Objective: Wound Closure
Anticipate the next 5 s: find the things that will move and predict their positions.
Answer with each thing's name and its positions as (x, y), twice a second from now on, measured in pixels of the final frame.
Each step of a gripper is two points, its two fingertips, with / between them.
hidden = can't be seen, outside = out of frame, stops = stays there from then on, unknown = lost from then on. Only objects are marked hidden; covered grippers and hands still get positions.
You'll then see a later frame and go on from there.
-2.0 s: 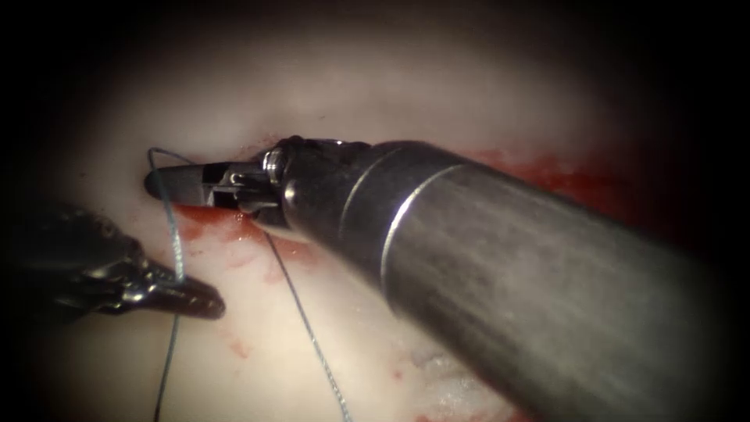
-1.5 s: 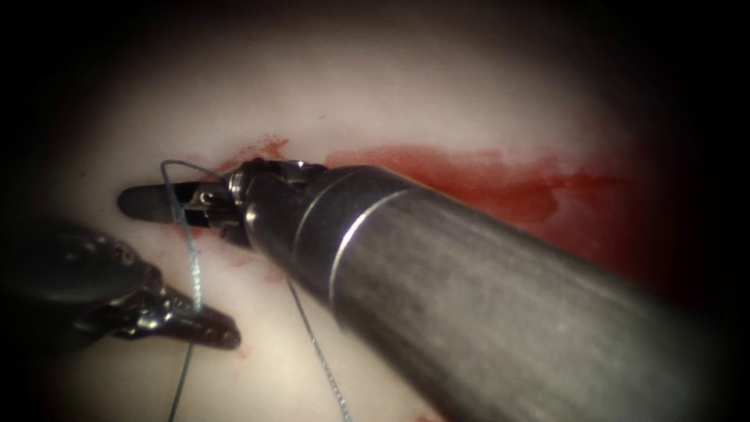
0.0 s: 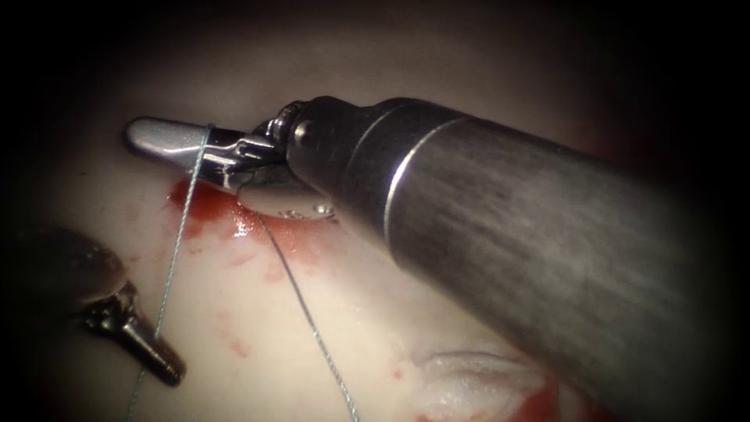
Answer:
blue-green suture thread: (230, 256) (236, 261) (241, 267) (247, 266) (252, 265) (268, 269) (249, 271) (244, 268) (249, 271) (258, 272) (266, 274)
left gripper: (184, 370)/(176, 382) (187, 316)/(179, 327) (190, 263)/(183, 272) (207, 212)/(201, 220) (229, 178)/(223, 186) (240, 195)/(233, 204) (197, 226)/(191, 233) (200, 224)/(195, 231) (223, 224)/(217, 231) (242, 212)/(236, 220) (252, 214)/(245, 222)
right gripper: (127, 135)/(128, 128) (136, 166)/(137, 159) (145, 197)/(146, 191) (202, 234)/(201, 228) (247, 265)/(244, 259) (281, 271)/(276, 265) (243, 240)/(239, 234) (234, 222)/(230, 216) (234, 244)/(231, 238) (243, 280)/(238, 274) (267, 283)/(262, 277)

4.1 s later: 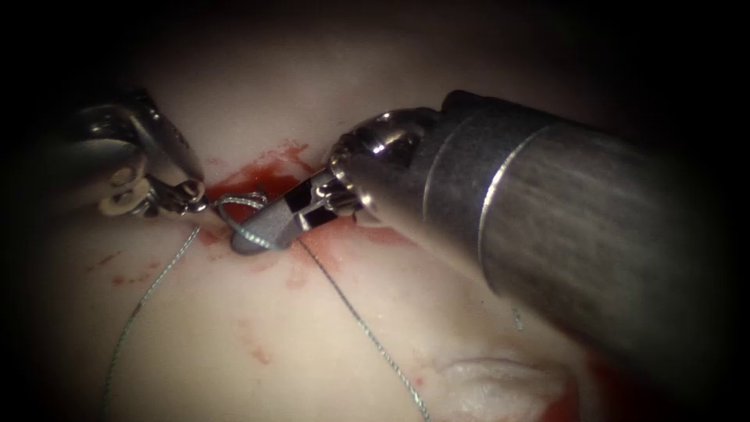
blue-green suture thread: (251, 272) (260, 272) (268, 274) (275, 277) (282, 280) (284, 284) (284, 286) (291, 293) (291, 295) (282, 290) (277, 288)
left gripper: (227, 225)/(221, 232) (246, 209)/(239, 217) (254, 215)/(247, 223) (261, 222)/(255, 229) (268, 230)/(262, 238) (273, 245)/(266, 253) (273, 247)/(266, 256) (273, 258)/(265, 266) (273, 259)/(265, 267) (271, 265)/(262, 273) (265, 273)/(257, 282)
right gripper: (234, 250)/(231, 244) (245, 287)/(240, 281) (273, 282)/(268, 276) (301, 276)/(295, 271) (325, 275)/(319, 271) (335, 292)/(328, 287) (341, 297)/(333, 291) (343, 314)/(335, 308) (340, 322)/(332, 315) (346, 325)/(337, 319) (340, 300)/(332, 294)

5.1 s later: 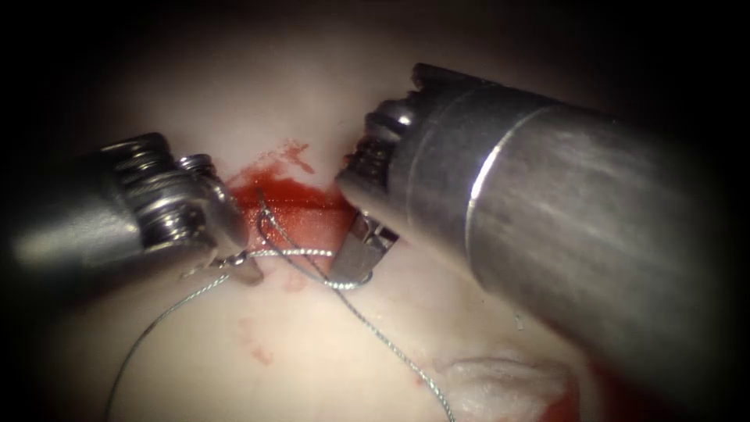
blue-green suture thread: (277, 288) (270, 281) (265, 286) (252, 251) (242, 225) (243, 239) (247, 247) (247, 243) (246, 239) (245, 248) (247, 256)
left gripper: (264, 275)/(255, 284) (264, 266)/(255, 274) (265, 277)/(257, 285) (219, 213)/(211, 222) (187, 170)/(180, 180) (215, 208)/(208, 217) (218, 272)/(210, 281) (202, 275)/(193, 284) (189, 256)/(181, 264) (203, 212)/(195, 220) (218, 178)/(211, 186)
right gripper: (337, 291)/(329, 285) (333, 295)/(325, 290) (329, 178)/(322, 172) (289, 200)/(283, 193) (243, 209)/(239, 202) (173, 169)/(173, 162) (145, 143)/(146, 136) (137, 126)/(138, 119) (135, 123)/(136, 116) (145, 169)/(146, 162) (162, 210)/(162, 203)

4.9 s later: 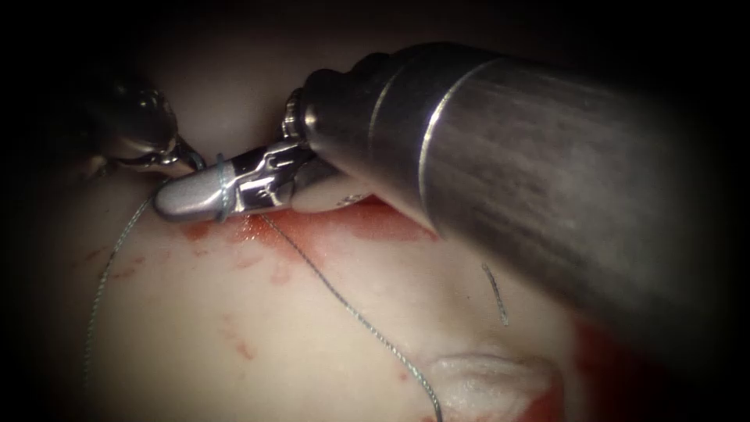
blue-green suture thread: (244, 256) (258, 257) (277, 265) (291, 278) (293, 281) (291, 281) (288, 280) stops
left gripper: (213, 177)/(206, 185) (236, 181)/(229, 189) (260, 189)/(253, 197) (279, 202)/(272, 209) (286, 210)/(280, 217) (286, 215)/(280, 222) (286, 213)/(280, 220) (283, 206)/(276, 214) (277, 211)/(270, 219) (278, 218)/(272, 225) (279, 224)/(273, 231)
right gripper: (154, 206)/(154, 199) (196, 224)/(194, 217) (240, 257)/(236, 250) (279, 293)/(273, 287) (304, 297)/(297, 291) (319, 300)/(311, 294) (325, 297)/(317, 291) (327, 290)/(318, 284) (327, 294)/(319, 287) (328, 306)/(321, 297) (336, 309)/(329, 300)

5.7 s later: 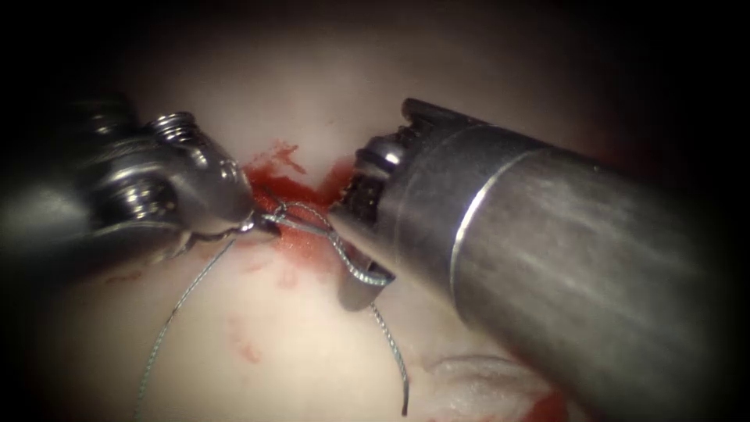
blue-green suture thread: (286, 277) (290, 274) (292, 259) (285, 221) (265, 179) (265, 183) (248, 188) (246, 188) (226, 176) (206, 164) (191, 153)
left gripper: (281, 232)/(274, 239) (278, 237)/(271, 245) (264, 252)/(257, 259) (234, 277)/(226, 284) (193, 298)/(187, 305) (168, 338)/(162, 345) (116, 376)/(111, 385) (139, 404)/(131, 413) (139, 350)/(131, 359) (139, 296)/(130, 305) (139, 244)/(130, 254)
right gripper: (350, 309)/(342, 301) (364, 306)/(356, 299) (371, 265)/(364, 258) (359, 166)/(353, 159) (318, 83)/(317, 75) (328, 74)/(328, 67) (328, 57)/(329, 50) (329, 59)/(330, 52) (331, 48)/(333, 36) (332, 37)/(335, 20) (324, 42)/(329, 13)

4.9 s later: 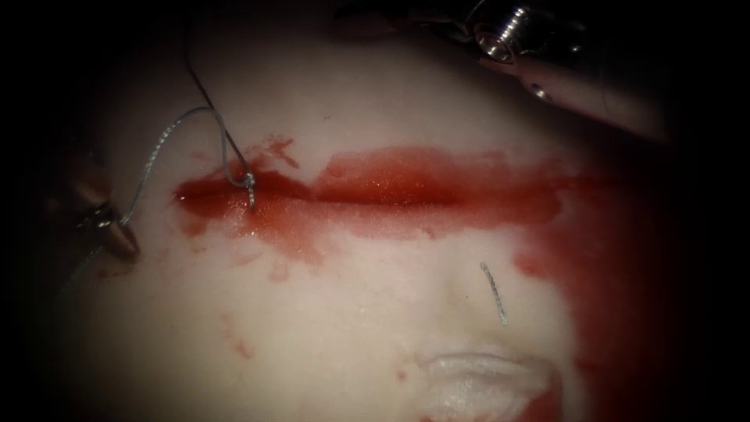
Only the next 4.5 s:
blue-green suture thread: (190, 155) (194, 145) (195, 145) (195, 145) (198, 142) (186, 168) (174, 195) (179, 200) (184, 204) (192, 211)
left gripper: (139, 252)/(130, 261) (138, 214)/(130, 223) (152, 192)/(144, 202) (152, 195)/(144, 205) (163, 149)/(158, 159) (187, 141)/(182, 151) (209, 150)/(203, 158) (218, 171)/(212, 180) (228, 192)/(221, 201) (238, 209)/(231, 218)
right gripper: (333, 28)/(336, 7) (289, 98)/(301, 36) (268, 154)/(273, 81) (247, 137)/(259, 71) (233, 117)/(236, 95) (209, 147)/(209, 137) (185, 176)/(184, 168) (175, 155)/(175, 147) (165, 134)/(166, 126) (161, 121)/(162, 113)

